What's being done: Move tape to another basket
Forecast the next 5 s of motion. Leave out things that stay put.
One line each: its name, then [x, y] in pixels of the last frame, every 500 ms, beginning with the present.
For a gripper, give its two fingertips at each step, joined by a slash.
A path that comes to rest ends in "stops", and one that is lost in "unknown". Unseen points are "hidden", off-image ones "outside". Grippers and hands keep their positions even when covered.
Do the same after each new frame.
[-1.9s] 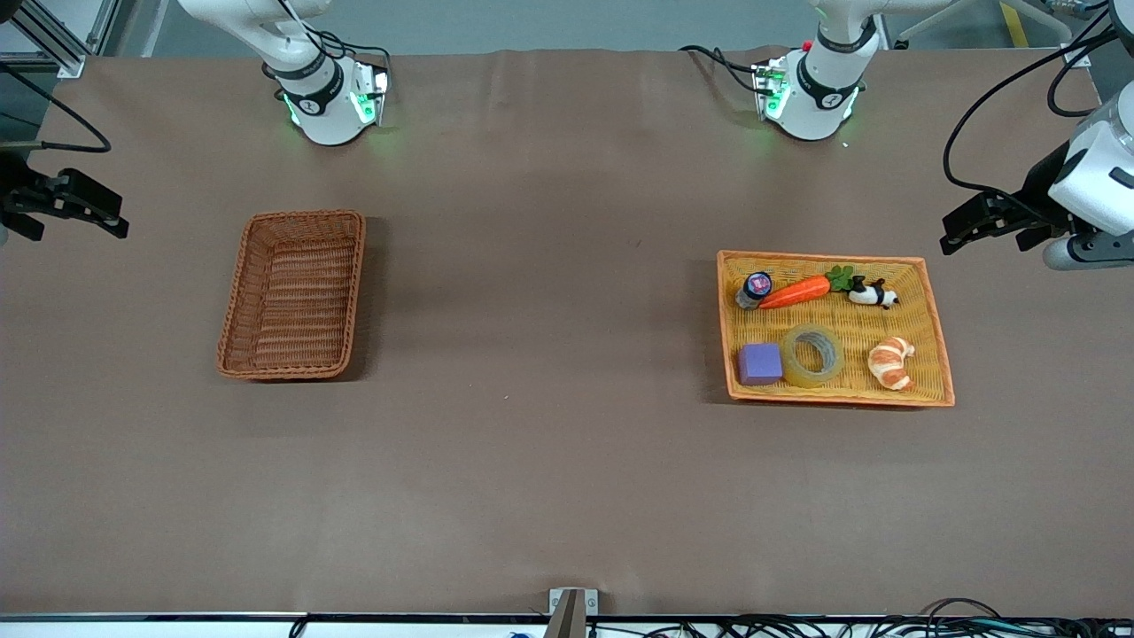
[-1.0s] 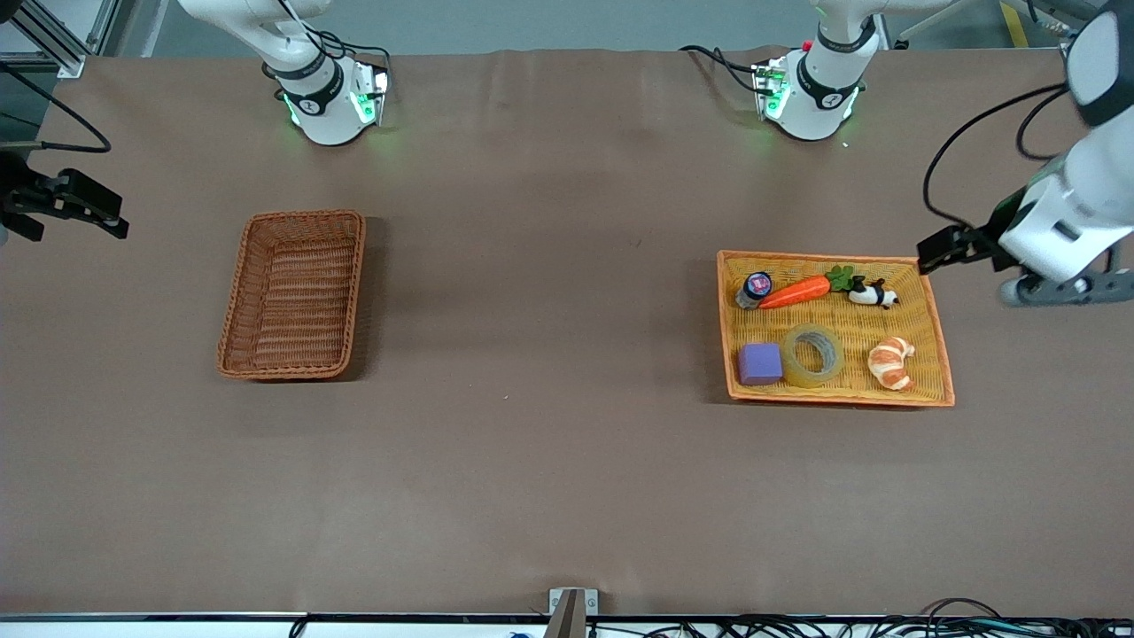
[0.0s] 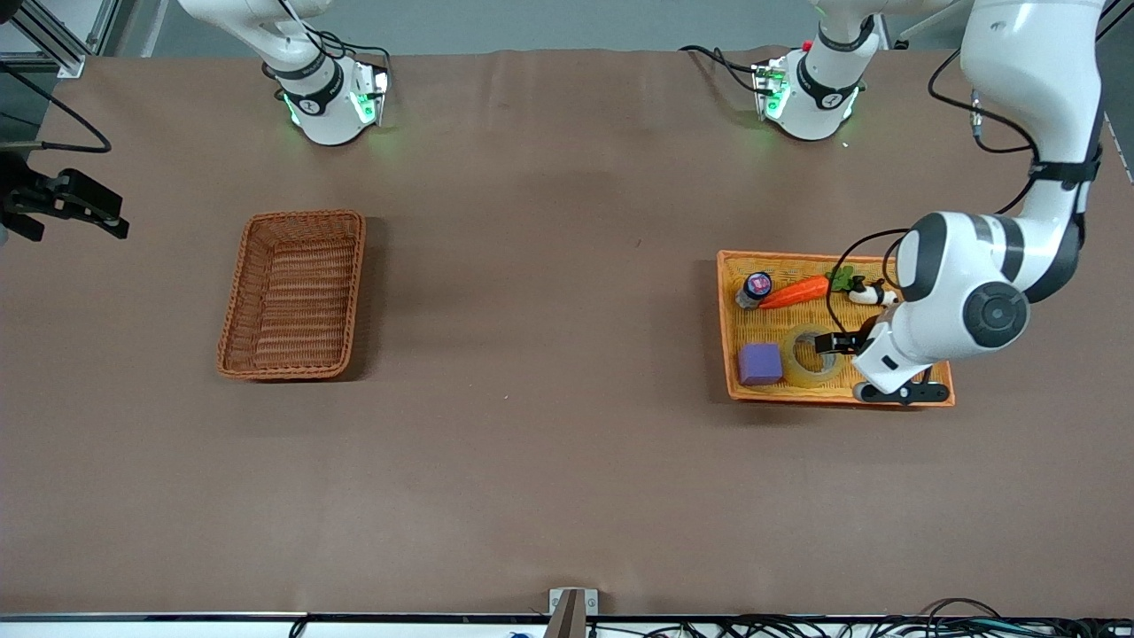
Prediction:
yellowish tape roll: [811, 356] [811, 356] [812, 355] [825, 346] [782, 345] [656, 315] [551, 307] [516, 314] [524, 326] stops
robot's left gripper: [823, 348]/[871, 347] [807, 351]/[849, 350] [817, 352]/[836, 351] [844, 345]/[855, 344] [808, 349]/[821, 350] [678, 318]/[690, 321] [566, 309]/[577, 311] [532, 315]/[542, 316] [529, 324]/[561, 326] [599, 321]/[657, 323] [745, 327]/[809, 328]
robot's right gripper: [44, 233]/[122, 231] [44, 233]/[122, 231] [44, 233]/[122, 231] [43, 234]/[122, 232] [43, 234]/[121, 232] [43, 234]/[121, 232] [42, 234]/[120, 232] [43, 234]/[122, 232] [43, 235]/[122, 233] [87, 244]/[162, 237] [241, 262]/[310, 253]

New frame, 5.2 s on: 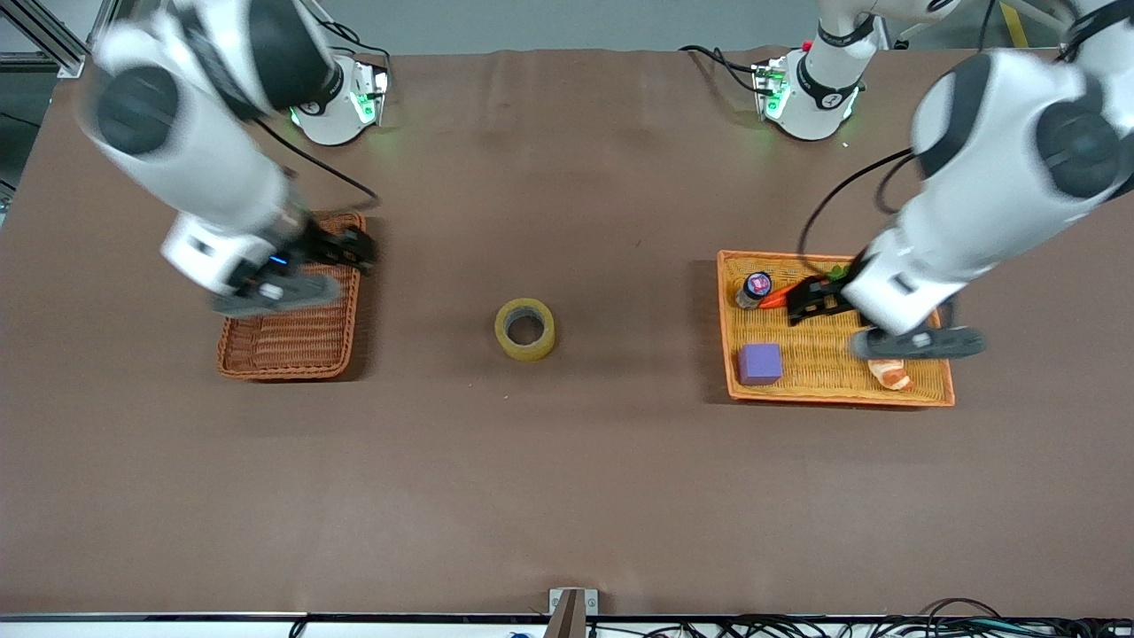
yellowish tape roll: [524, 328] [524, 328] [524, 328] [521, 331] [460, 326] [339, 305] [288, 280] [282, 285] [297, 286] stops
robot's left gripper: [795, 319]/[859, 319] [907, 268]/[973, 269] [915, 248]/[981, 246] [917, 246]/[985, 247] [913, 239]/[980, 239] [926, 241]/[994, 240] [938, 235]/[1007, 233] stops
robot's right gripper: [300, 281]/[365, 271] [428, 338]/[480, 329] [479, 338]/[524, 331] [489, 339]/[509, 336] [456, 338]/[468, 338] [294, 310]/[306, 307] [259, 286]/[271, 284] [250, 293]/[261, 291] [266, 294]/[277, 292] [257, 303]/[286, 298] [152, 317]/[213, 309]

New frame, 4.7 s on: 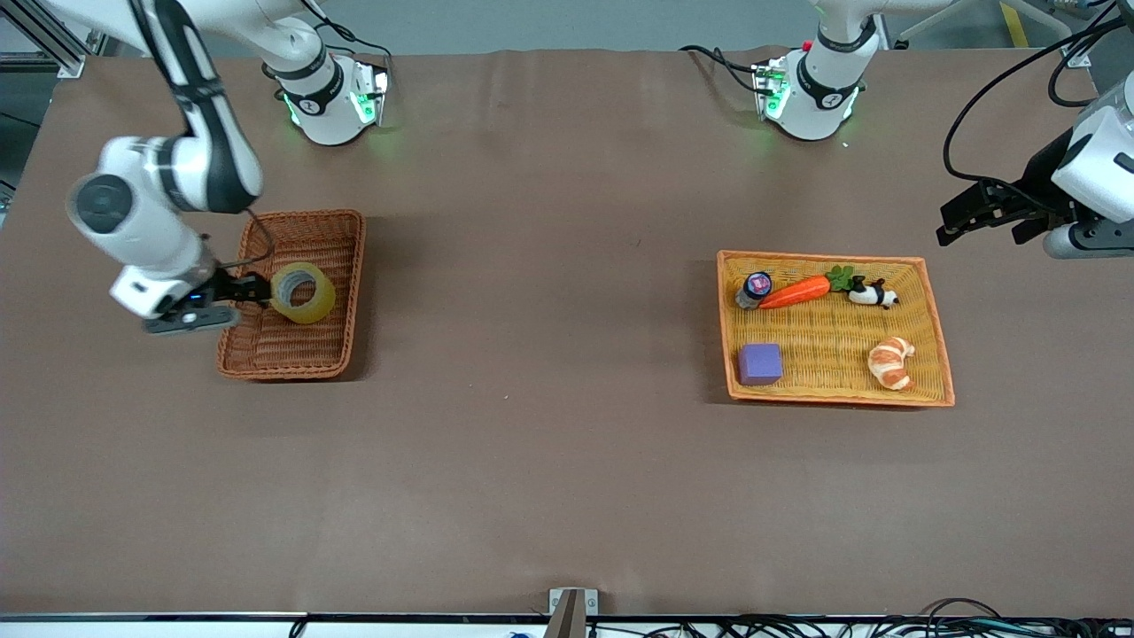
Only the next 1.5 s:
robot's right gripper: [215, 312]/[264, 304] [107, 323]/[177, 315] [52, 288]/[129, 283] [27, 250]/[107, 249]

